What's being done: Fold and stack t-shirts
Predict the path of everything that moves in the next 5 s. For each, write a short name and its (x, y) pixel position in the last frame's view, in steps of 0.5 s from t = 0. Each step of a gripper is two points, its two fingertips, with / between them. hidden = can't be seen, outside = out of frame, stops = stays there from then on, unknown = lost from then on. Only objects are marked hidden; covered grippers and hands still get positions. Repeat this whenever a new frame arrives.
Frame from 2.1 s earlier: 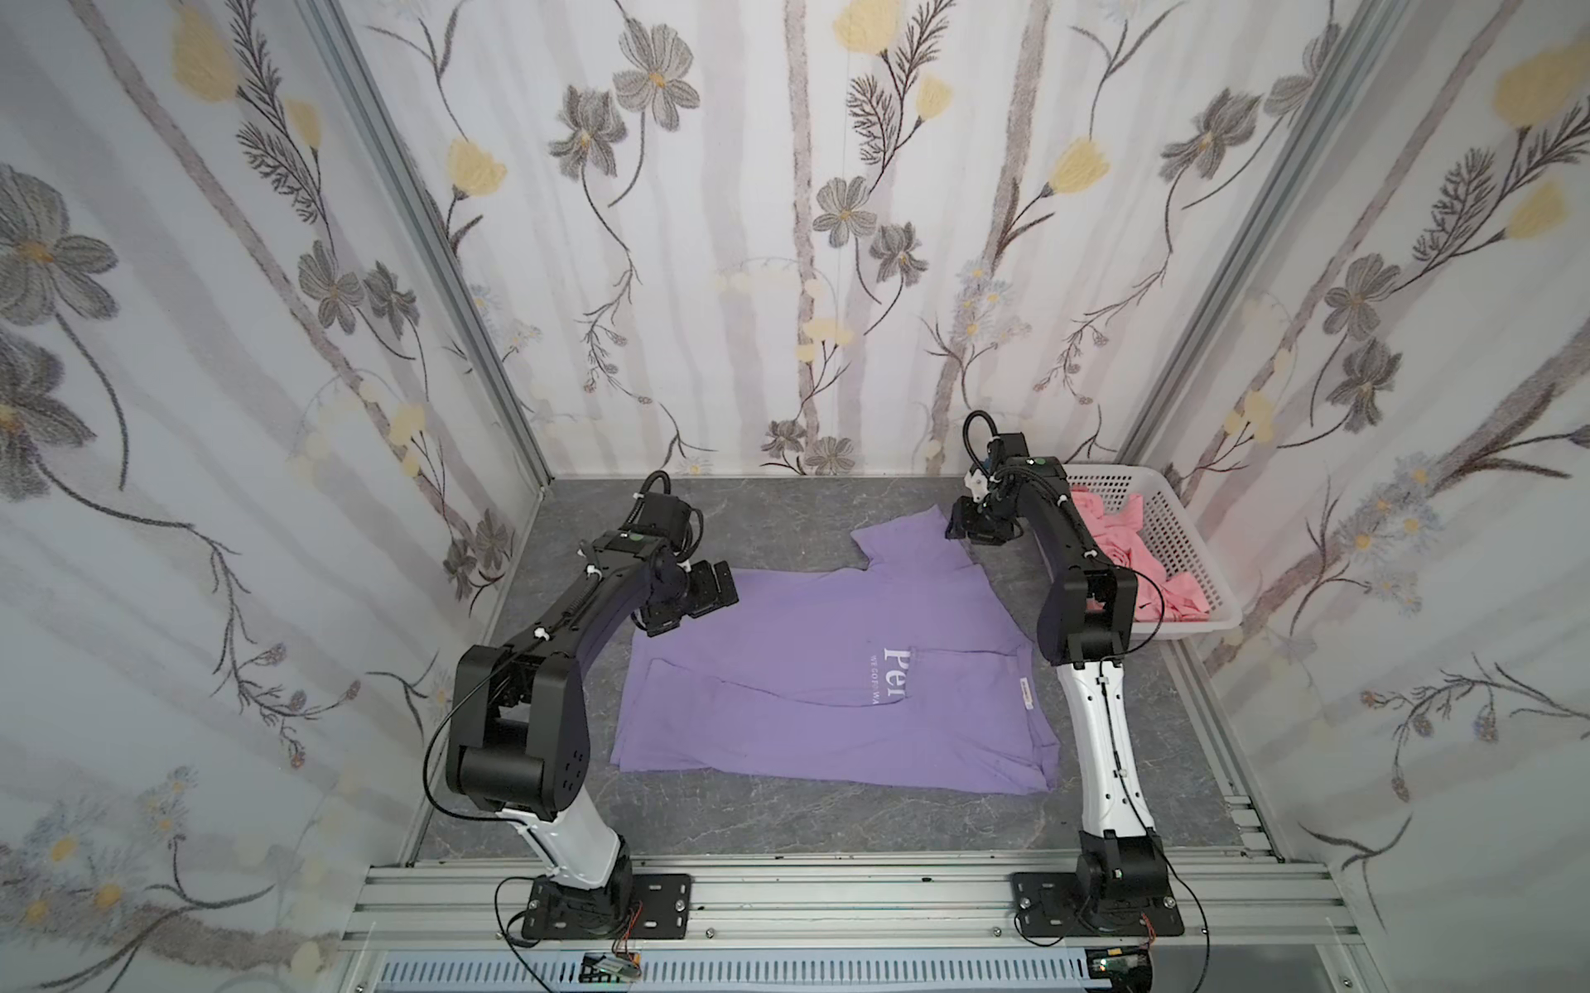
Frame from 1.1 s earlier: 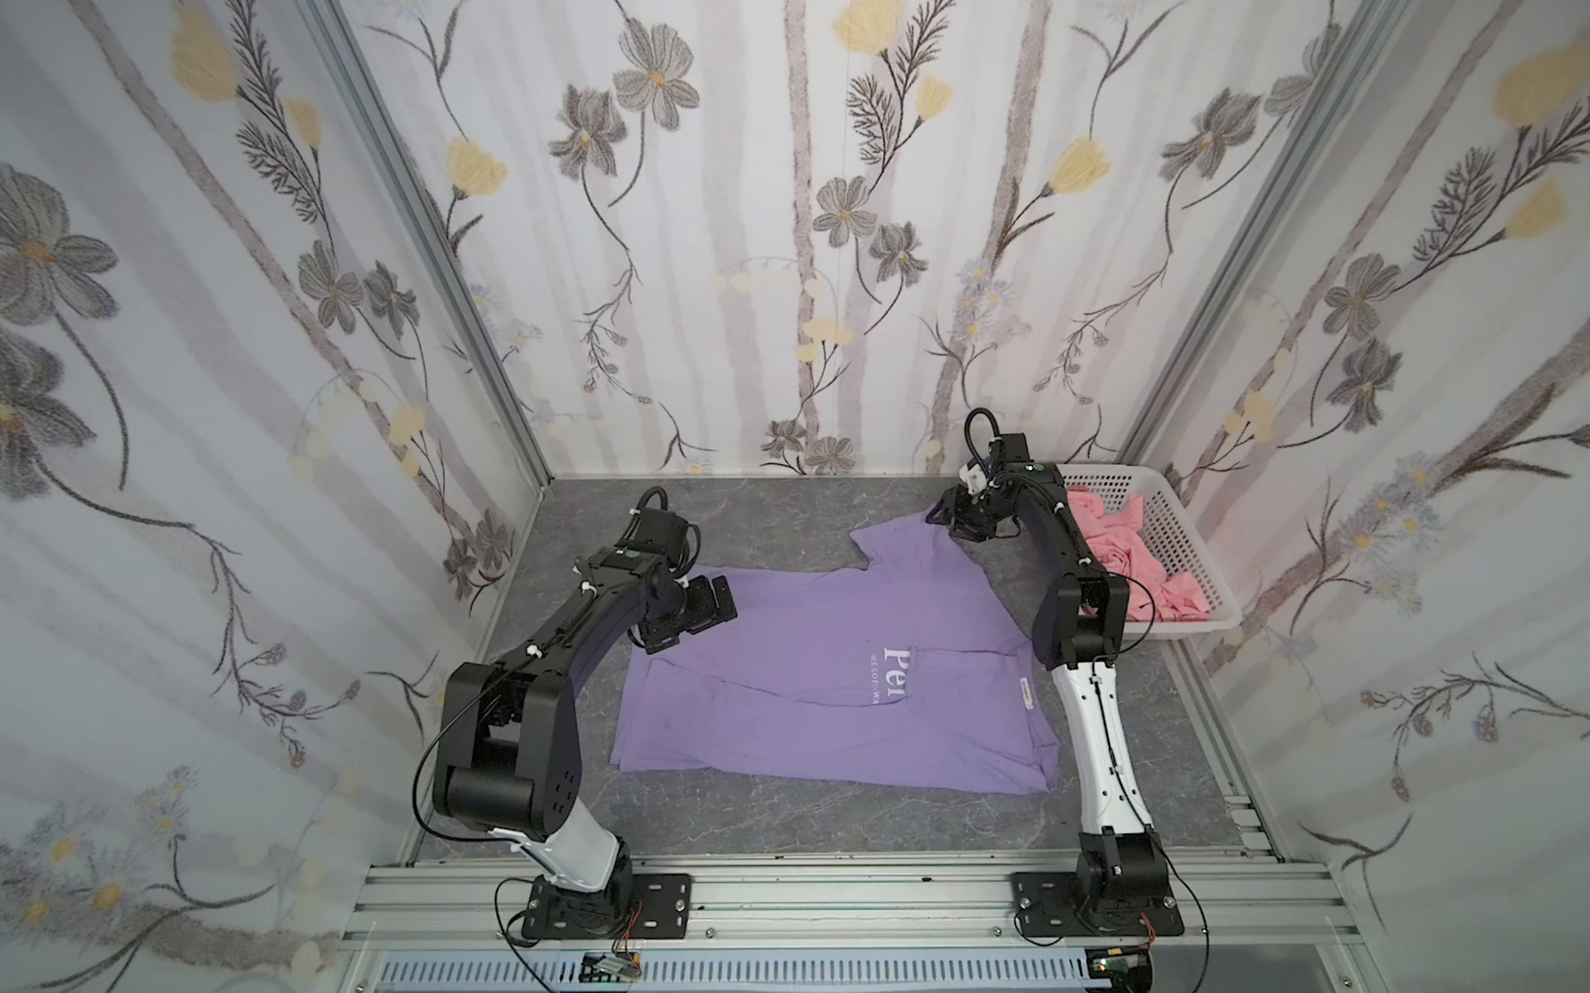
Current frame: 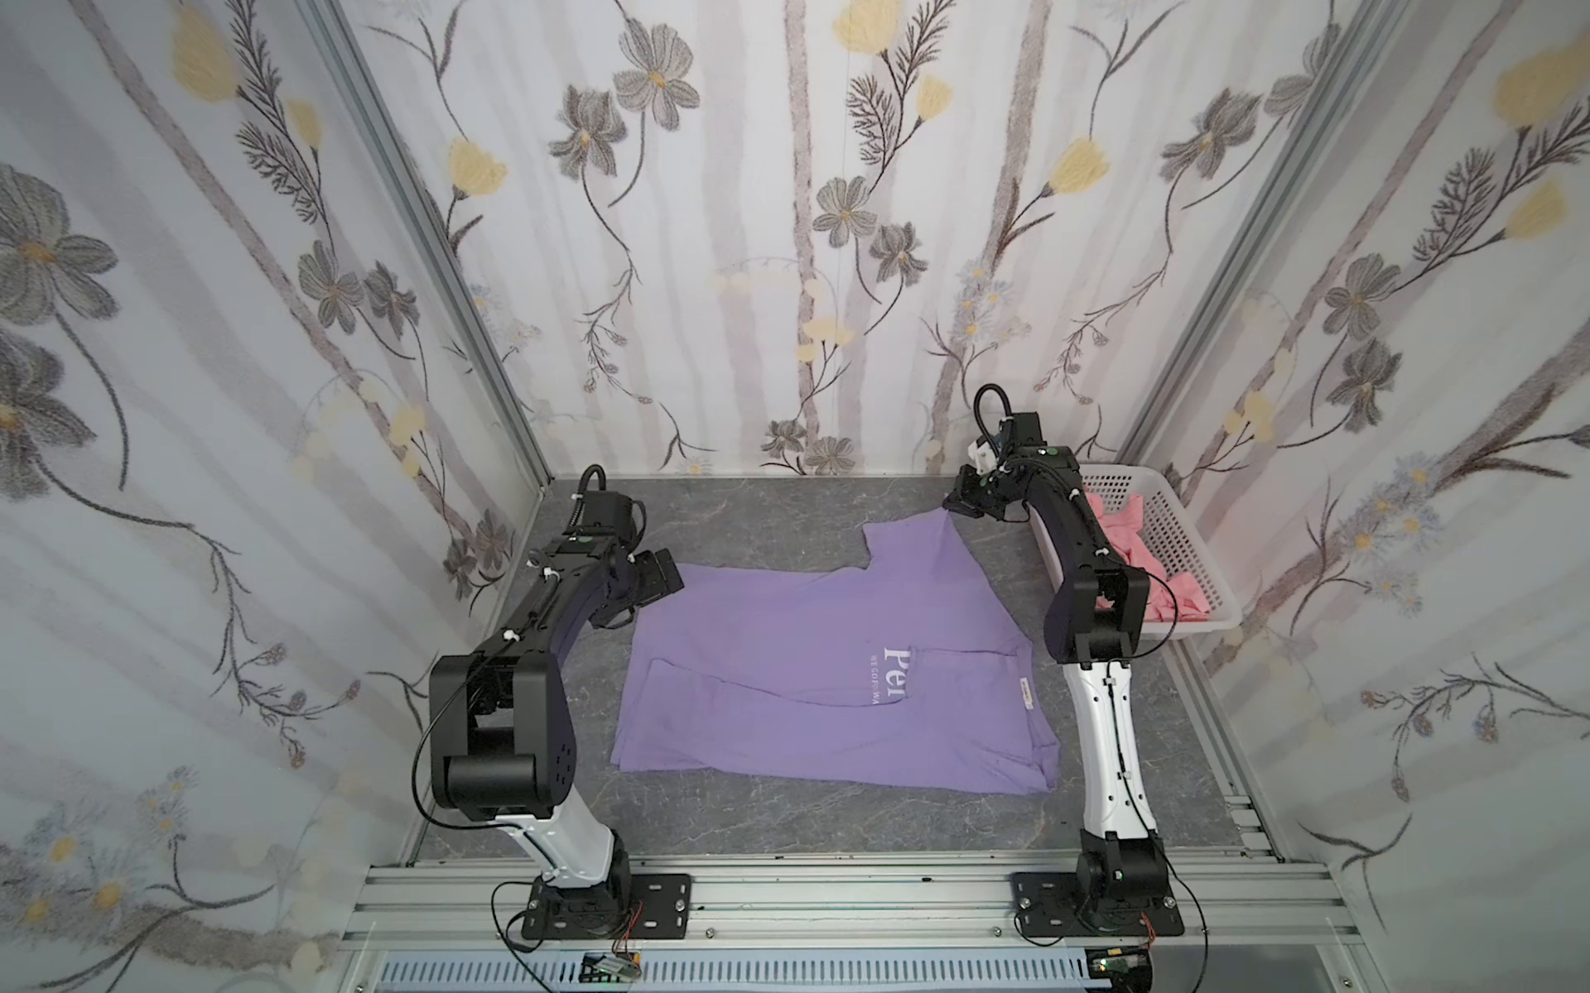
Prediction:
robot's left gripper: (618, 609)/(673, 583) (632, 583)/(683, 565) (658, 572)/(678, 565) (632, 578)/(679, 563) (628, 568)/(674, 555) (643, 571)/(661, 566) (657, 568)/(659, 567) (649, 532)/(651, 531) (639, 576)/(641, 575) (624, 604)/(627, 603) (626, 631)/(629, 631)
robot's right gripper: (944, 504)/(946, 504) (930, 508)/(931, 509) (929, 510)/(930, 510) (930, 510)/(931, 510) (930, 512)/(931, 513) (932, 515)/(933, 515) (932, 517)/(933, 517) (955, 495)/(956, 496) (979, 533)/(980, 533) (1009, 565)/(1010, 565) (1013, 592)/(1015, 592)

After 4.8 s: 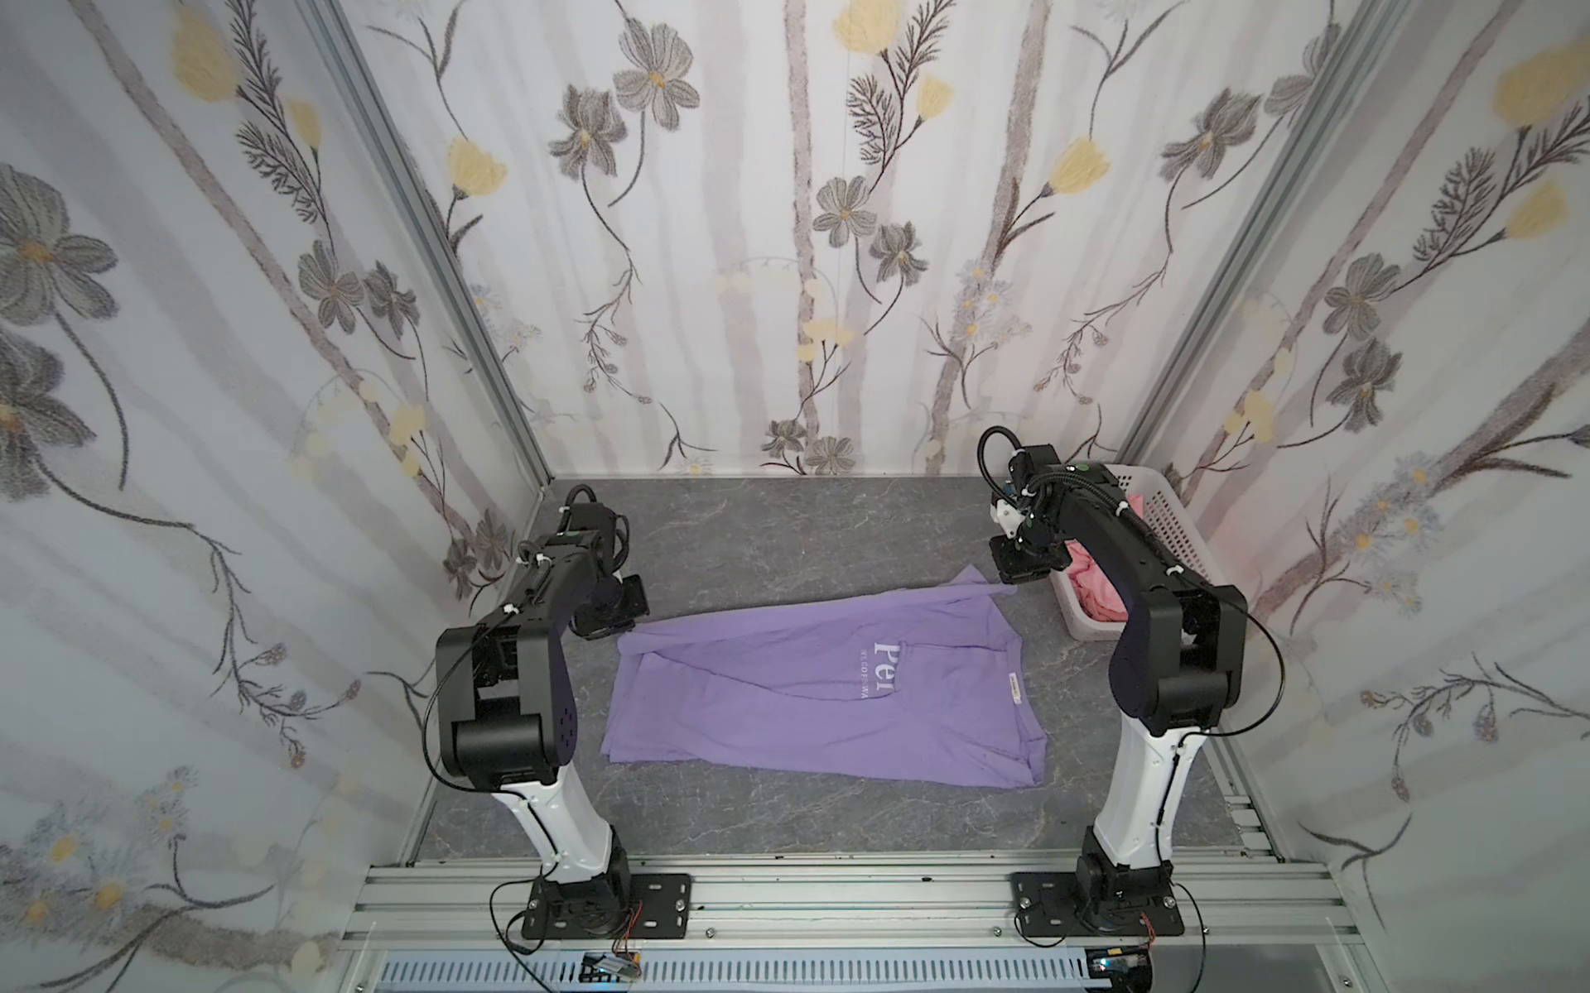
robot's left gripper: (626, 628)/(629, 627) (627, 616)/(630, 615) (646, 517)/(648, 516) (641, 570)/(643, 569) (624, 620)/(627, 619) (589, 603)/(646, 584) (640, 594)/(693, 574) (659, 615)/(710, 595) stops
robot's right gripper: (1013, 580)/(1015, 580) (1005, 592)/(1006, 592) (982, 523)/(984, 523) (995, 551)/(997, 550) (1014, 604)/(1015, 603) (1010, 601)/(1032, 596) (936, 595)/(953, 591) (924, 607)/(939, 602) (926, 612)/(940, 607) (930, 601)/(931, 600) (948, 598)/(949, 597)

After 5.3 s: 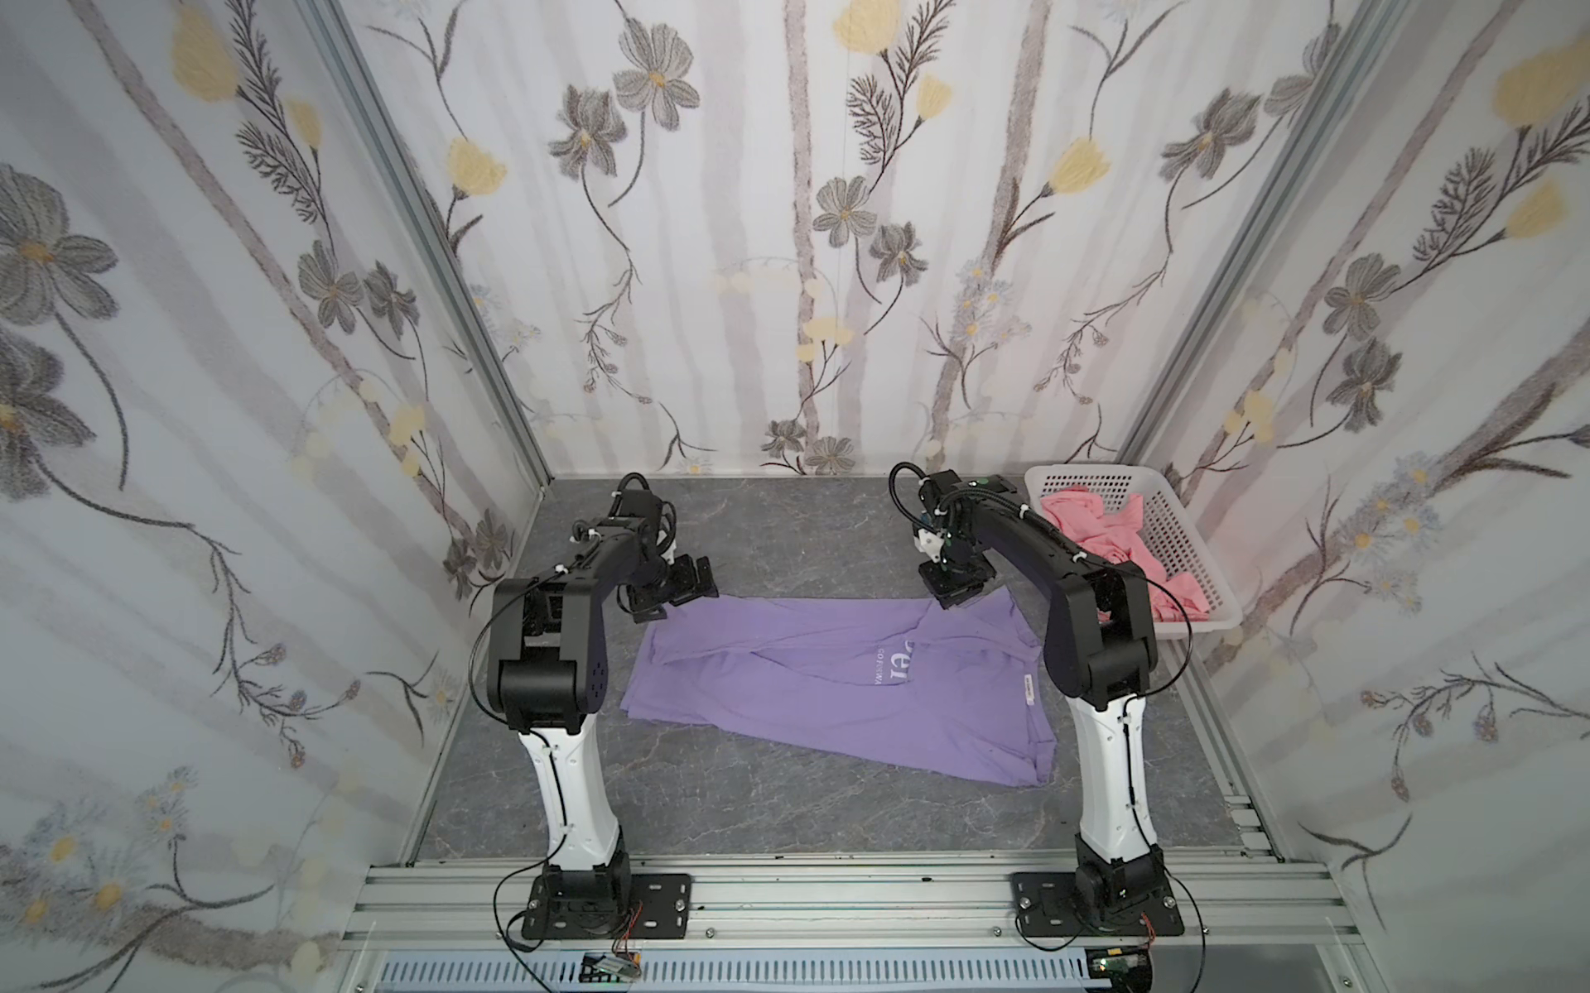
purple t-shirt: (855, 680) (855, 680) (855, 680) (855, 680) (855, 680) (854, 681) (853, 684) (842, 686) (800, 688) stops
robot's left gripper: (668, 613)/(718, 594) (702, 603)/(748, 585) (702, 603)/(748, 586) (701, 604)/(747, 588) (700, 604)/(747, 590) (699, 604)/(746, 590) (695, 608)/(743, 594) (691, 615)/(738, 597) (646, 642)/(697, 621) (655, 636)/(706, 614) (657, 636)/(707, 615)
robot's right gripper: (944, 605)/(954, 601) (933, 600)/(947, 595) (928, 616)/(941, 611) (931, 619)/(932, 619) (945, 609)/(946, 609) (914, 678)/(915, 678) (927, 687)/(950, 676) (977, 639)/(1000, 631) (955, 627)/(975, 620) (918, 621)/(937, 614) (910, 631)/(929, 623)

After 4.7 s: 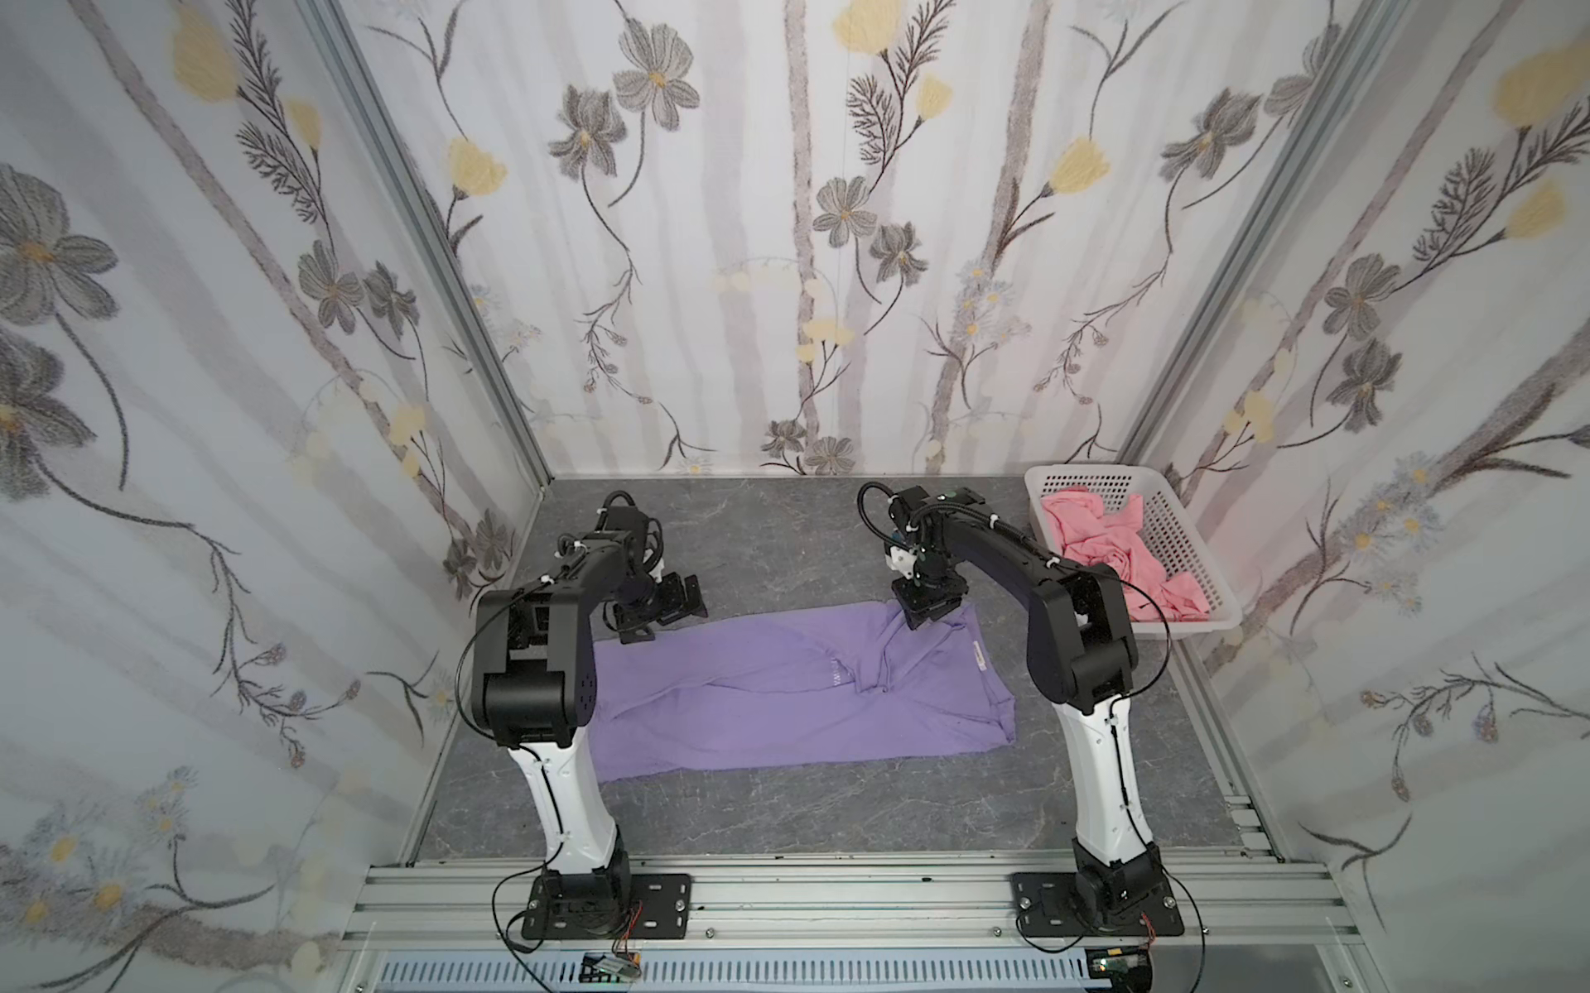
purple t-shirt: (800, 688) (800, 688) (800, 688) (800, 688) (800, 688) (800, 688) (800, 688) (800, 688) (800, 688) (818, 682) (831, 677)
robot's left gripper: (656, 635)/(706, 614) (657, 636)/(708, 615) (657, 636)/(708, 615) (658, 636)/(709, 615) (657, 630)/(708, 609) (658, 665)/(709, 636) (631, 675)/(686, 648) (607, 713)/(668, 689) (628, 717)/(651, 707) (644, 699)/(646, 698) (658, 713)/(659, 712)
robot's right gripper: (912, 626)/(931, 618) (914, 629)/(922, 625) (934, 619)/(936, 618) (972, 678)/(984, 673) (973, 660)/(998, 648) (945, 613)/(965, 609) (936, 613)/(954, 611) (931, 618)/(949, 617) (932, 618)/(941, 618) (940, 618)/(943, 618) (959, 597)/(976, 595)

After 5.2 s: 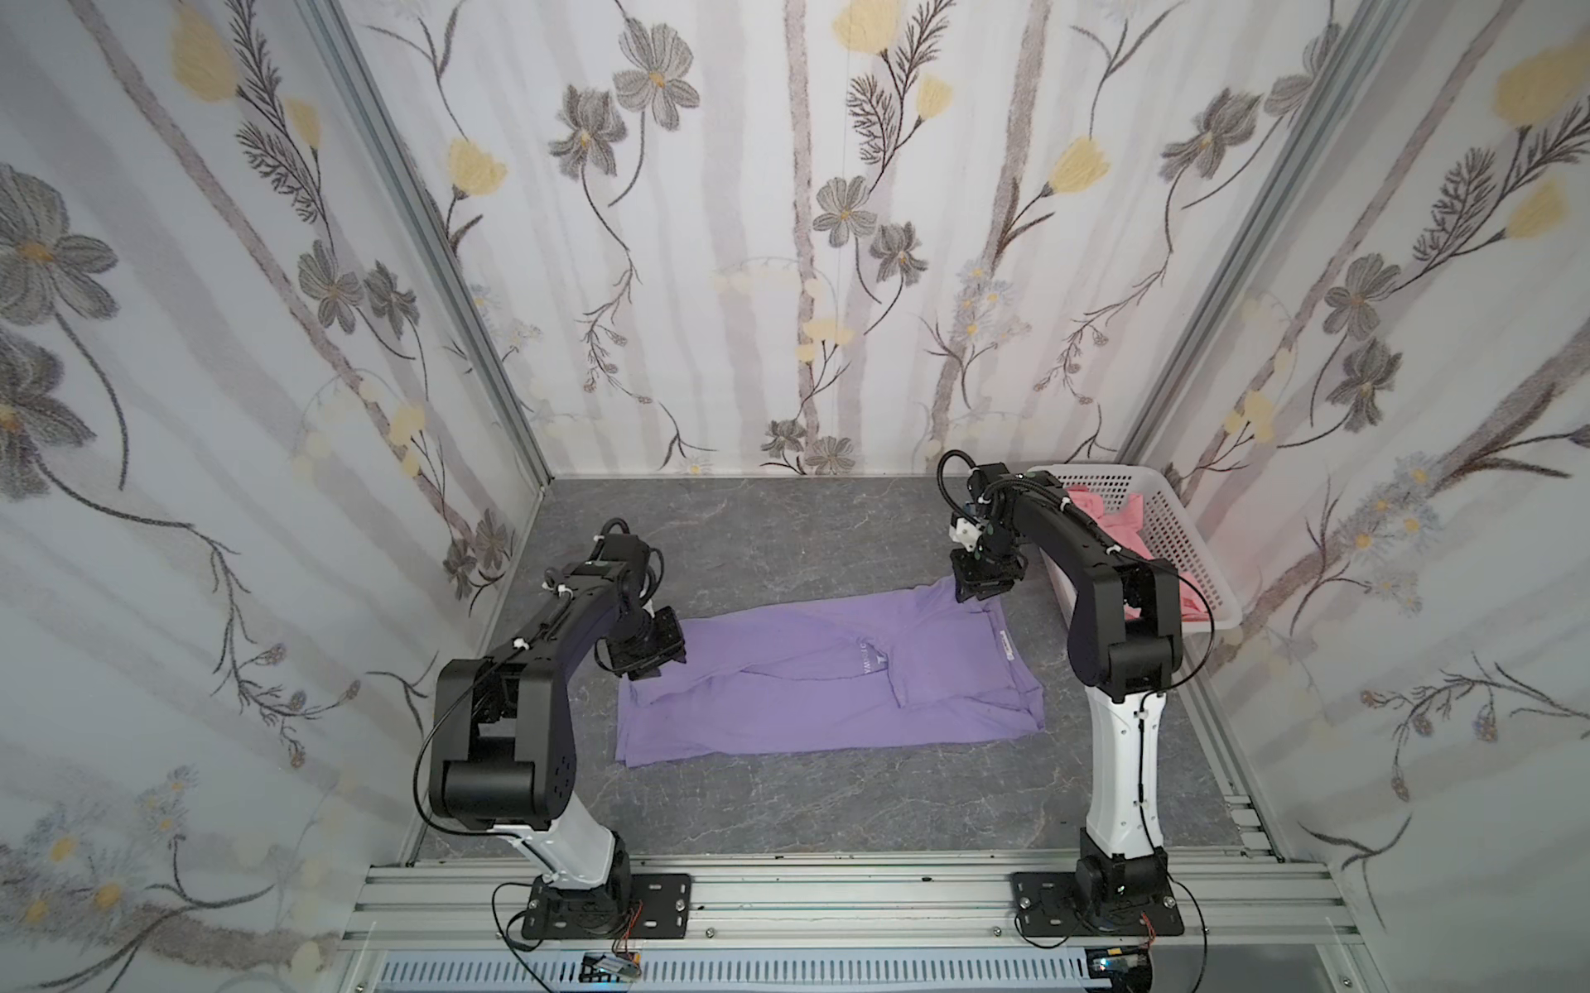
robot's left gripper: (661, 674)/(685, 662) (667, 695)/(690, 683) (681, 686)/(682, 685) (679, 687)/(681, 686) (673, 691)/(690, 684) (663, 621)/(716, 594) (685, 644)/(733, 617) (696, 700)/(743, 672) (757, 718)/(794, 679) (823, 586)/(858, 564) (842, 571)/(875, 553)
robot's right gripper: (959, 599)/(977, 597) (974, 610)/(993, 608) (979, 621)/(990, 620) (999, 613)/(1000, 613) (1001, 621)/(1021, 617) (992, 591)/(1013, 589) (941, 623)/(960, 624) (894, 584)/(911, 589) (877, 486)/(890, 498) (932, 532)/(952, 540) (969, 569)/(993, 574)

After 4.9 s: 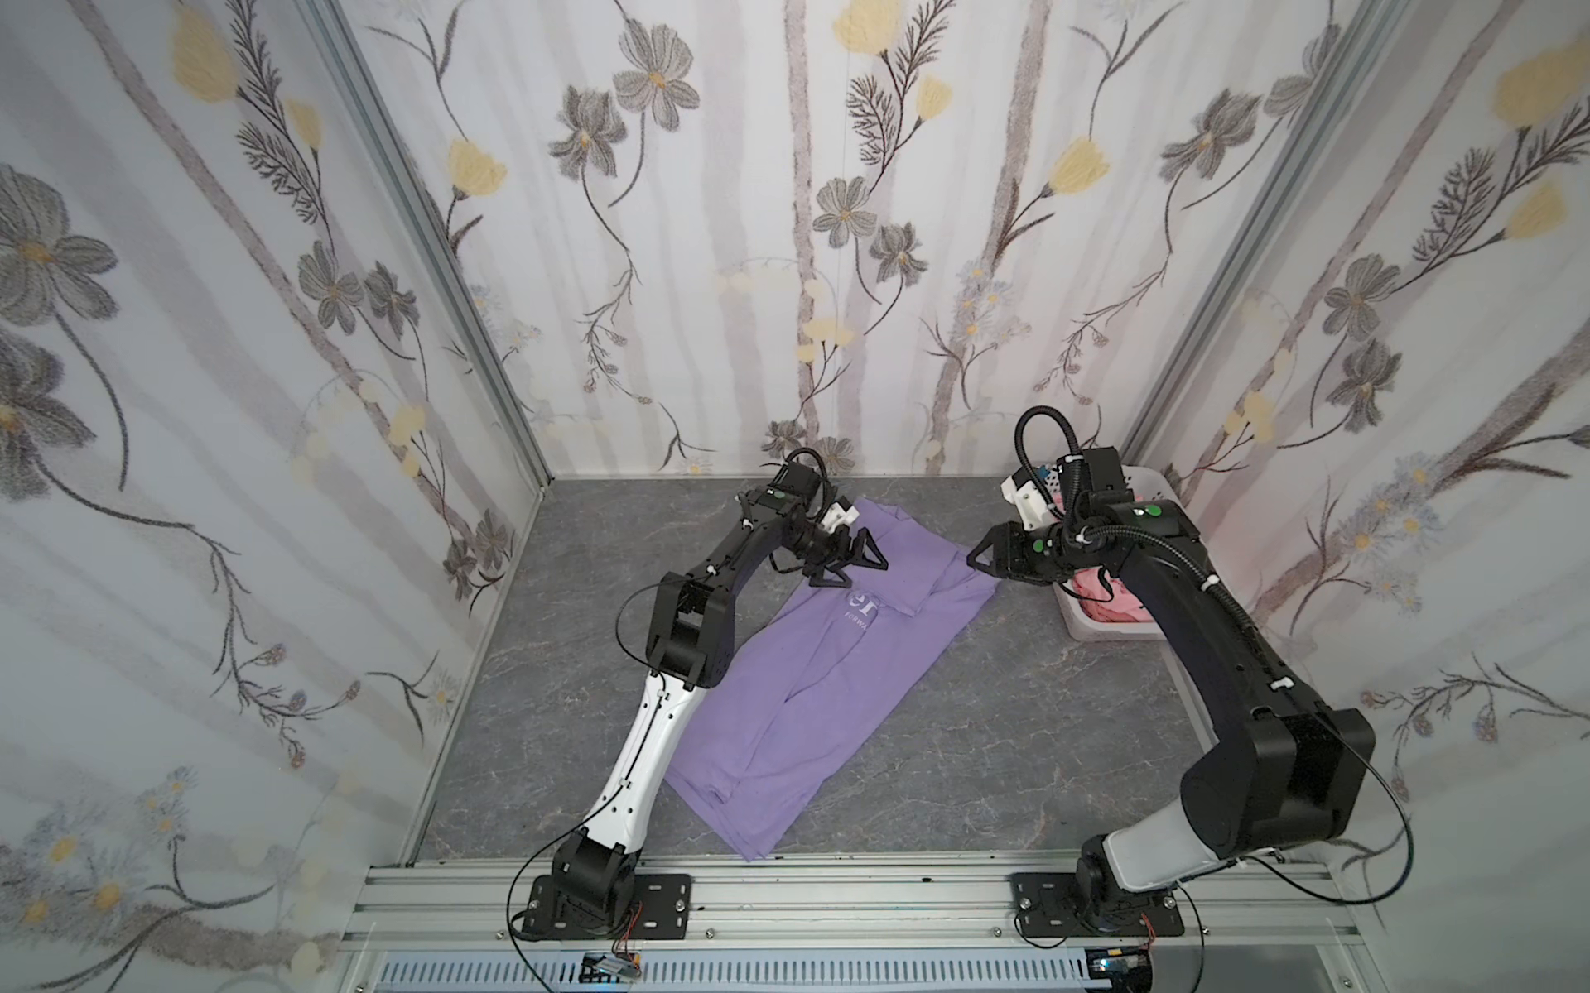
purple t-shirt: (817, 675) (765, 675) (752, 680) (748, 683) (730, 700) (723, 708) (723, 708) (723, 708) (723, 708) (723, 708) (797, 677)
robot's left gripper: (852, 581)/(886, 564) (771, 572)/(811, 554) (720, 546)/(766, 526) (704, 561)/(753, 541) (696, 580)/(746, 559) stops
robot's right gripper: (967, 561)/(991, 566) (958, 596)/(982, 600) (878, 595)/(899, 597) (811, 576)/(830, 580) (761, 578)/(779, 583) (785, 593)/(804, 597) (759, 684)/(778, 680) (815, 629)/(836, 628) (782, 624)/(802, 623) (764, 658)/(785, 657) (822, 615)/(843, 618)

